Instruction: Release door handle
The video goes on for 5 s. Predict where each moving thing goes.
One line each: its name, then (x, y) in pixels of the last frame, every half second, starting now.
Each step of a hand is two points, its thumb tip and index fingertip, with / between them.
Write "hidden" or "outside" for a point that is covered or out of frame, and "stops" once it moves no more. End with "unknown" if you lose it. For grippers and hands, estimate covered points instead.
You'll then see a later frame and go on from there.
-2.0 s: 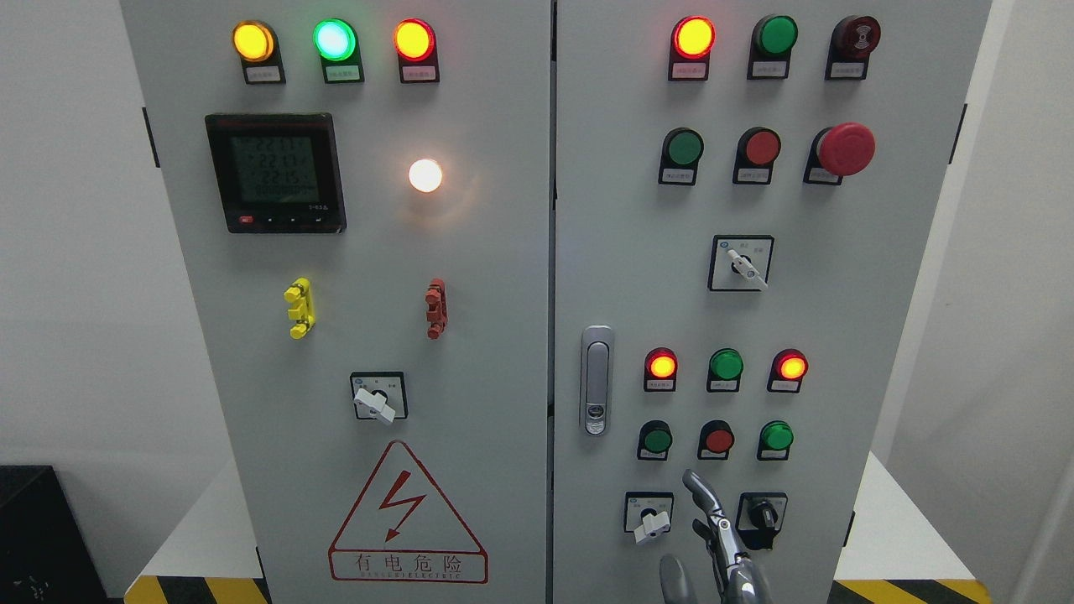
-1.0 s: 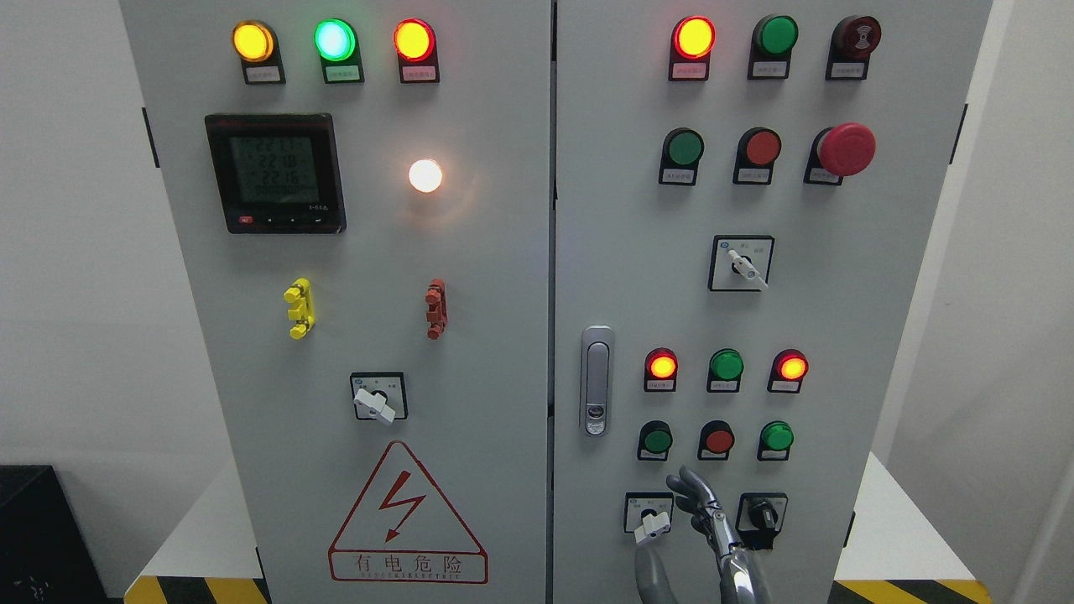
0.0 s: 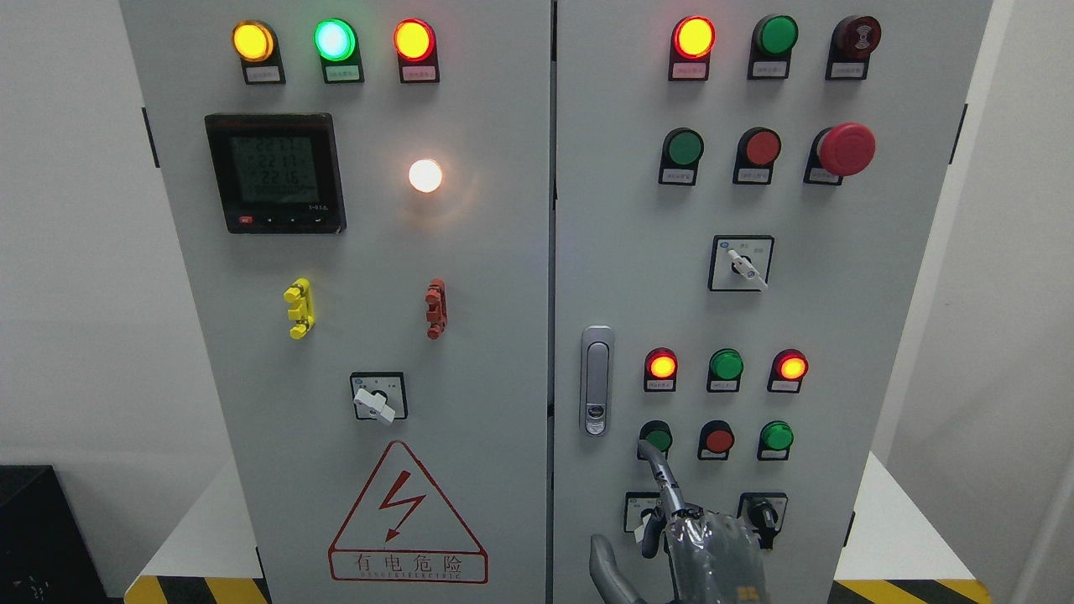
grey five-fingered robot hand: (599, 539)/(641, 443) (585, 526)/(623, 430) (576, 515)/(606, 419) (569, 509)/(595, 412) (567, 506)/(594, 411) (567, 503)/(594, 410) (567, 502)/(594, 409) (567, 502)/(594, 410) (567, 505)/(594, 411) (567, 511)/(594, 413) (568, 516)/(594, 417)

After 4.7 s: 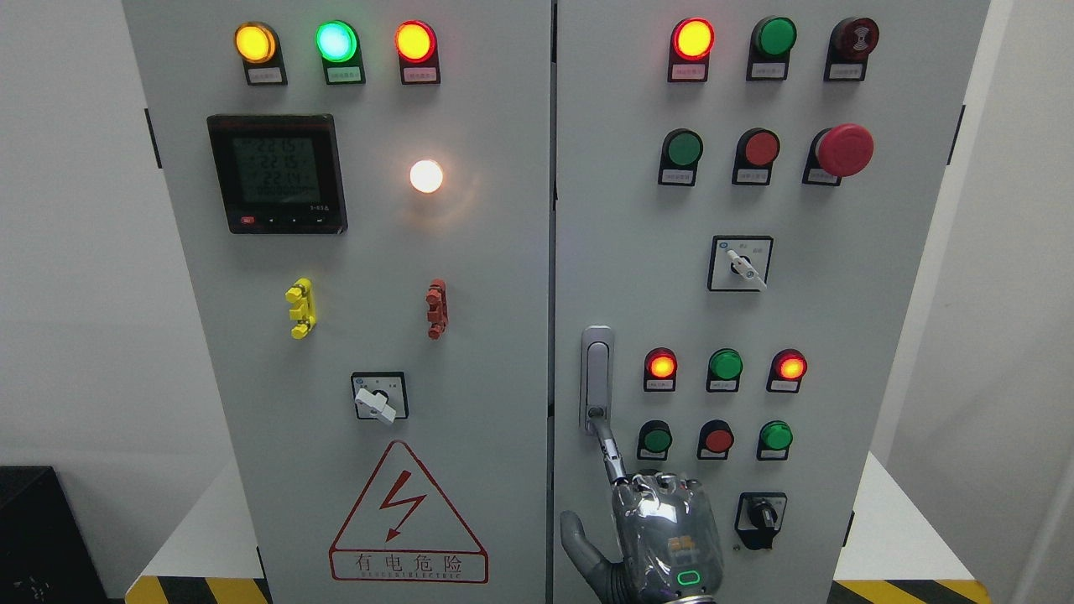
grey five-fingered robot hand: (567, 513)/(594, 414) (568, 517)/(595, 419) (569, 521)/(596, 424) (567, 514)/(596, 422) (569, 503)/(597, 426) (572, 495)/(601, 439) (573, 487)/(608, 456) (572, 470)/(619, 463) (577, 447)/(627, 451) (579, 426)/(631, 431) (583, 414)/(634, 421)

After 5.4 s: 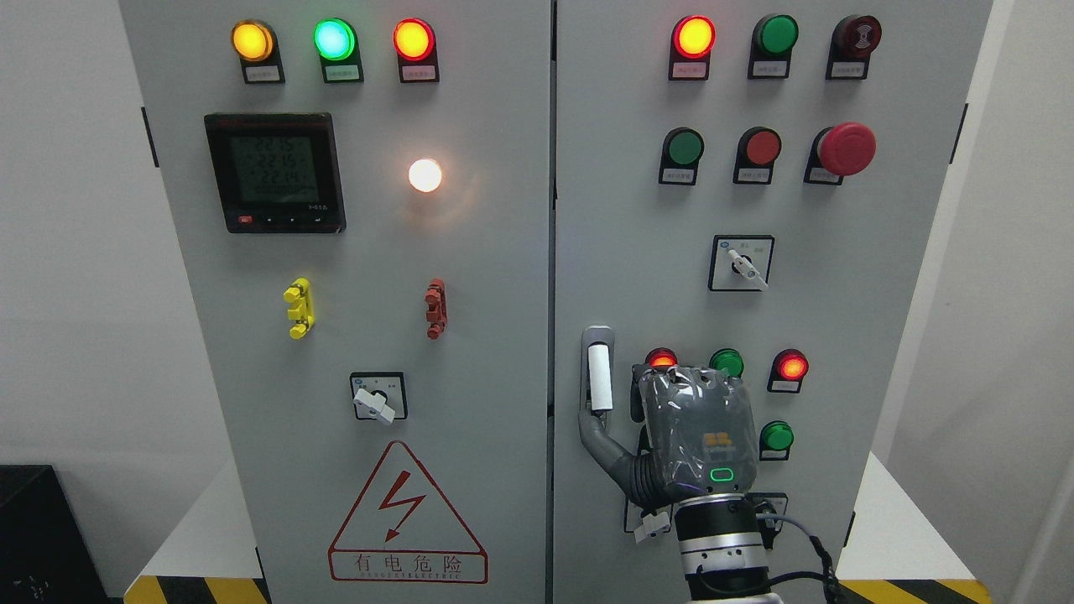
silver door handle lever: (599, 376) (599, 376) (599, 376) (599, 376) (601, 376) (603, 376) (608, 375) (611, 374) (613, 373) (617, 368) (619, 363)
grey five-fingered robot hand: (586, 409)/(636, 418) (589, 408)/(639, 416) (589, 406)/(641, 415) (589, 404)/(643, 414) (591, 403)/(645, 413) (593, 402)/(647, 412) (598, 398)/(652, 410) (605, 398)/(657, 409) (613, 398)/(661, 409) (624, 392)/(671, 405) (633, 384)/(679, 396)

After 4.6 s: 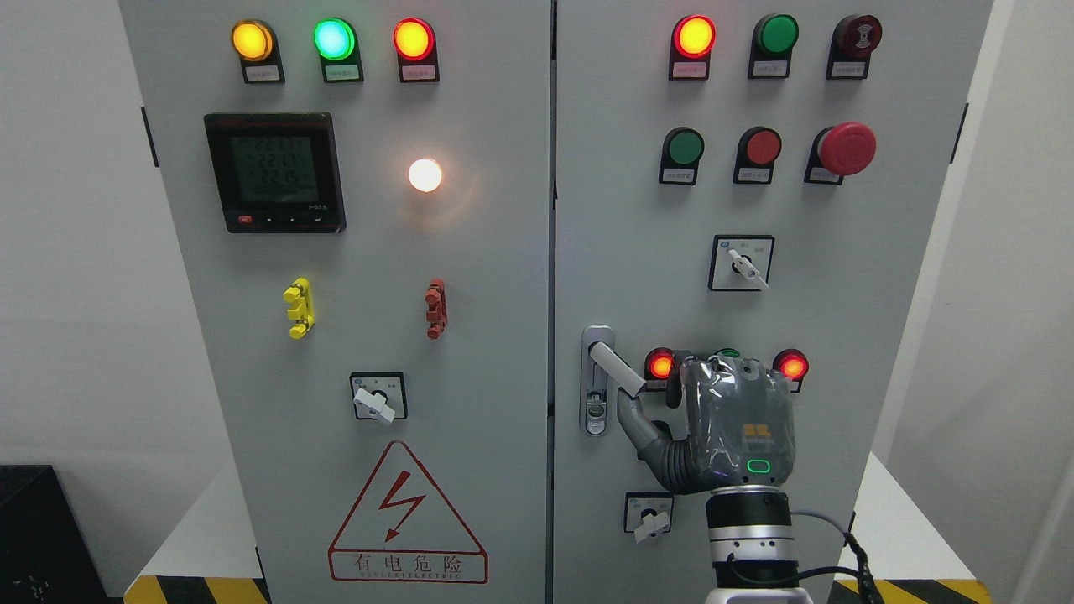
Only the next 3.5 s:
grey five-fingered robot hand: (626, 391)/(673, 404) (635, 383)/(681, 394) (643, 377)/(688, 387) (644, 380)/(688, 398) (656, 407)/(702, 397) (671, 440)/(719, 393) (685, 466)/(738, 385) (693, 465)/(757, 364)

